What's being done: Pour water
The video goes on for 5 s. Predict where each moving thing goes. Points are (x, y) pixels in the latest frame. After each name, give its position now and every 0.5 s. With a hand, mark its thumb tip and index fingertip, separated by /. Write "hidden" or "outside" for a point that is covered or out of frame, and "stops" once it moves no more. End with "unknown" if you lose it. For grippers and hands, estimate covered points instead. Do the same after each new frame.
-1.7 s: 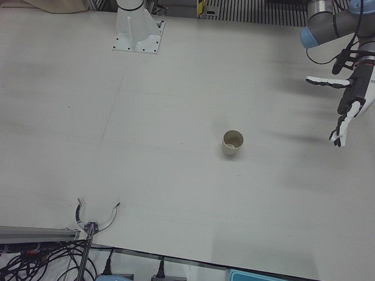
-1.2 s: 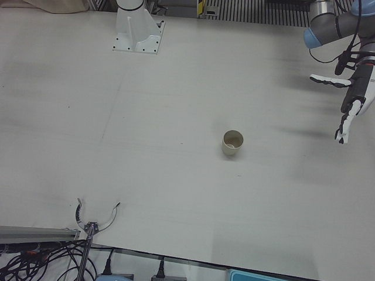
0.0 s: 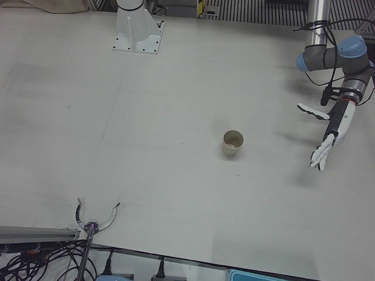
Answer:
beige cup: (232, 143) (232, 143) (232, 143) (232, 143) (232, 143) (226, 140) (221, 138) (209, 132) (187, 122) (175, 119) (176, 120)
white five-fingered robot hand: (298, 105)/(311, 160) (275, 114)/(282, 163) (252, 123)/(254, 166) (237, 128)/(236, 167) (232, 128)/(230, 167) (223, 128)/(221, 157) (213, 129)/(213, 147) (199, 123)/(199, 136) (179, 111)/(176, 127) (168, 108)/(164, 124) (169, 109)/(165, 124)

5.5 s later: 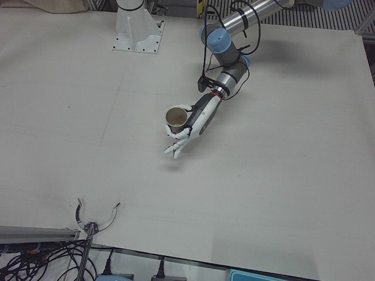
beige cup: (177, 121) (176, 120) (174, 119) (151, 115) (104, 108) (87, 105) (88, 102) (102, 104) (142, 113) (182, 122) (208, 129)
white five-fingered robot hand: (169, 109)/(166, 125) (168, 109)/(165, 124) (167, 108)/(164, 123) (144, 105)/(140, 120) (98, 99)/(92, 113) (80, 95)/(74, 109) (81, 91)/(73, 107) (94, 92)/(86, 108) (132, 102)/(128, 117) (171, 112)/(170, 126) (196, 120)/(197, 134)

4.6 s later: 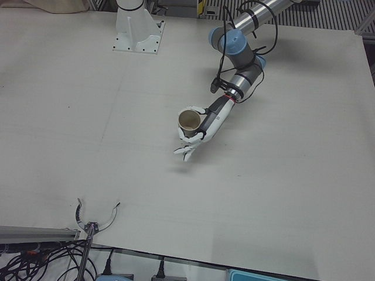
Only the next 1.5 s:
beige cup: (190, 124) (212, 130) (234, 137) (246, 140)
white five-fingered robot hand: (179, 114)/(179, 128) (200, 121)/(202, 135) (222, 129)/(226, 143) (233, 133)/(238, 146)

